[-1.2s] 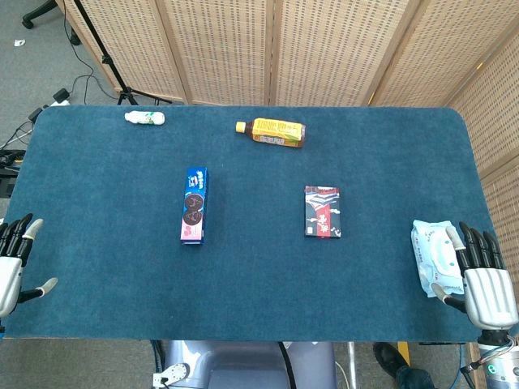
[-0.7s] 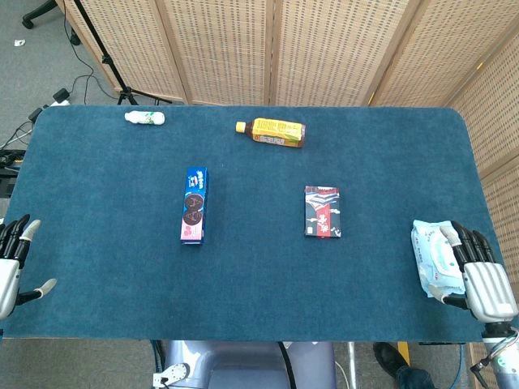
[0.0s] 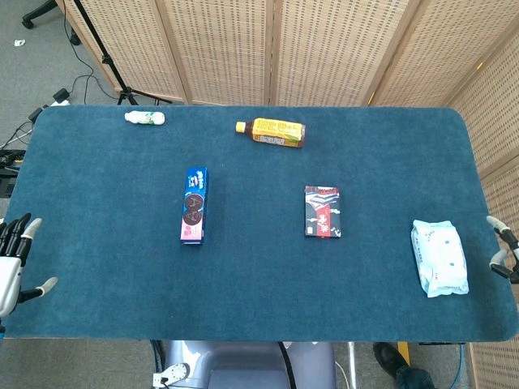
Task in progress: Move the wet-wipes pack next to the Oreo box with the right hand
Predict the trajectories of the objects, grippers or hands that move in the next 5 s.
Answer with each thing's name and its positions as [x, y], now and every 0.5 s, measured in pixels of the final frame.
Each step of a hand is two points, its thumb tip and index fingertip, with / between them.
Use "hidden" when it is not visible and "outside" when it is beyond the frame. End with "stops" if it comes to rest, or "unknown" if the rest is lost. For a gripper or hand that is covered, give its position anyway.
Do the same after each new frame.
light blue wet-wipes pack: [439, 258] [439, 258] [438, 258] [406, 264] [375, 268] [351, 278] [322, 280] [300, 284] [279, 286] [271, 286] [271, 286]
right robot hand: [504, 251]/[488, 217] [482, 264]/[461, 236] [472, 266]/[451, 239] [444, 270]/[418, 243] [411, 272]/[384, 249] [384, 279]/[355, 258] [351, 279]/[322, 260] [326, 280]/[298, 262] [301, 280]/[272, 262] [293, 289]/[260, 256] [300, 308]/[261, 269]

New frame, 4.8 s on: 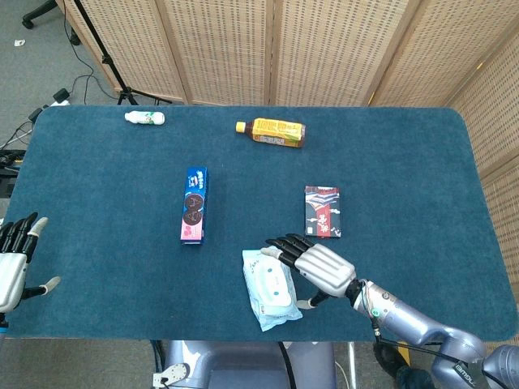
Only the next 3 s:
light blue wet-wipes pack: [271, 286] [271, 286] [271, 286] [269, 280] [258, 261] [247, 240] [240, 219]
right robot hand: [298, 303]/[262, 250] [299, 314]/[257, 292] [280, 318]/[244, 306] [266, 307]/[232, 286] [261, 280]/[234, 250] [255, 254]/[231, 216] [254, 227]/[235, 184]

